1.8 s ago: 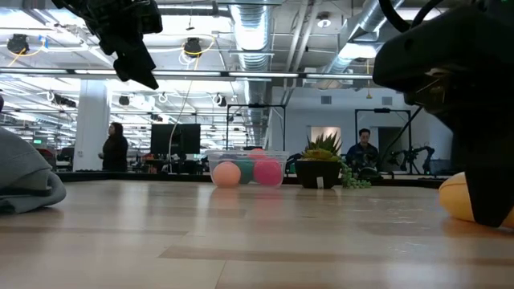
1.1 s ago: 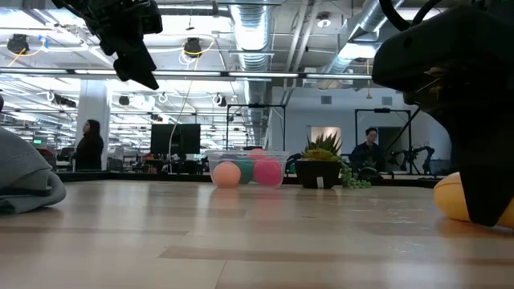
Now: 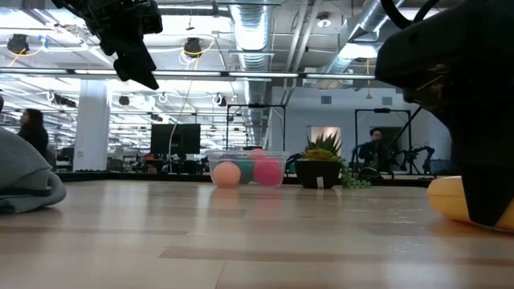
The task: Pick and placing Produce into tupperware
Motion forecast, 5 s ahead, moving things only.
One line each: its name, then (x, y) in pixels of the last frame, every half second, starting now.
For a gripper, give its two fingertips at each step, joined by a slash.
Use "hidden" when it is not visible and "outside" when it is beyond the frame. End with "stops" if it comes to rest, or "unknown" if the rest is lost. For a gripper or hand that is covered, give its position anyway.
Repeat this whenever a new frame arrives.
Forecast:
yellow toy banana bunch: (483, 203) (486, 203) (487, 203) (485, 201) (476, 197) (438, 147) (391, 101) (341, 66) (308, 79) (298, 88) (294, 89)
robot's right gripper: (477, 219)/outside (482, 220)/outside (482, 220)/outside (478, 215)/outside (460, 206)/(499, 213) (418, 163)/(451, 173) (349, 83)/(373, 98) (322, 64)/(340, 77) (292, 77)/(307, 85) (286, 88)/(298, 94) (283, 88)/(295, 94)

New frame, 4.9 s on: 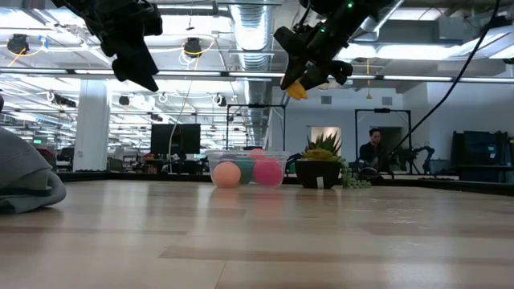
yellow toy banana bunch: (295, 89) (291, 86) (287, 83) (271, 104) (258, 126) (259, 140) (258, 147) (255, 152) (256, 154) stops
robot's left gripper: (158, 90)/(157, 74) (158, 90)/(158, 75) (158, 91)/(159, 77) (157, 89)/(160, 76) (147, 90)/(150, 80) (145, 86)/(149, 78) (145, 86)/(149, 77) (145, 86)/(149, 77) (144, 85)/(148, 76) (158, 73)/(162, 60) (163, 29)/(168, 8)
robot's right gripper: (283, 88)/(294, 94) (283, 88)/(293, 94) (277, 84)/(287, 90) (262, 103)/(271, 109) (247, 128)/(257, 134) (251, 141)/(261, 145) (251, 141)/(262, 145) (253, 139)/(262, 143) (259, 105)/(269, 111) (257, 61)/(265, 69) (273, 36)/(277, 46)

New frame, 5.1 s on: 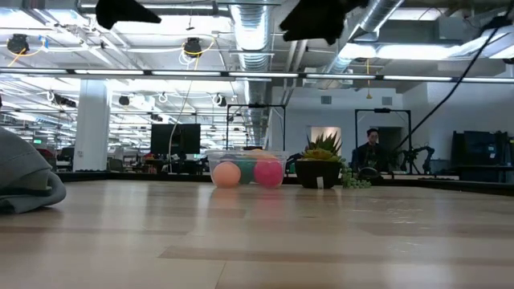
robot's left gripper: (163, 23)/(168, 1) (153, 32)/(164, 14) (152, 18)/(162, 6) outside outside (144, 7)/outside (147, 32)/(143, 15) (145, 29)/(142, 13) (147, 35)/(144, 18) (150, 47)/(148, 31) (153, 67)/(148, 51)
robot's right gripper: (281, 29)/(284, 40) (332, 8)/(332, 23) outside/(379, 13) (402, 2)/(397, 16) outside outside outside outside/(422, 6) (425, 7)/(412, 24) (410, 43)/(400, 58) (415, 60)/(404, 75)

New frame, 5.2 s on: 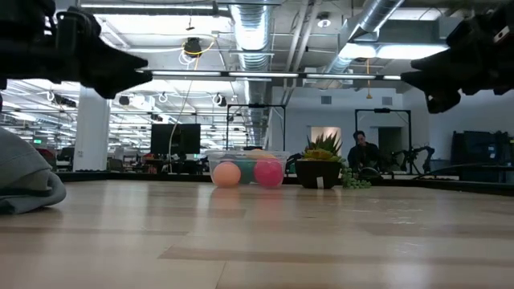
robot's left gripper: (153, 77)/(148, 65) (149, 83)/(142, 70) (137, 44)/(127, 29) (134, 62)/(116, 49) (130, 43)/(103, 29) (138, 69)/(119, 60) stops
robot's right gripper: (413, 64)/(402, 78) (414, 72)/(403, 87) (414, 73)/(403, 87) (414, 73)/(402, 87) (412, 65)/(401, 81) (412, 71)/(402, 86) (413, 73)/(402, 87) stops

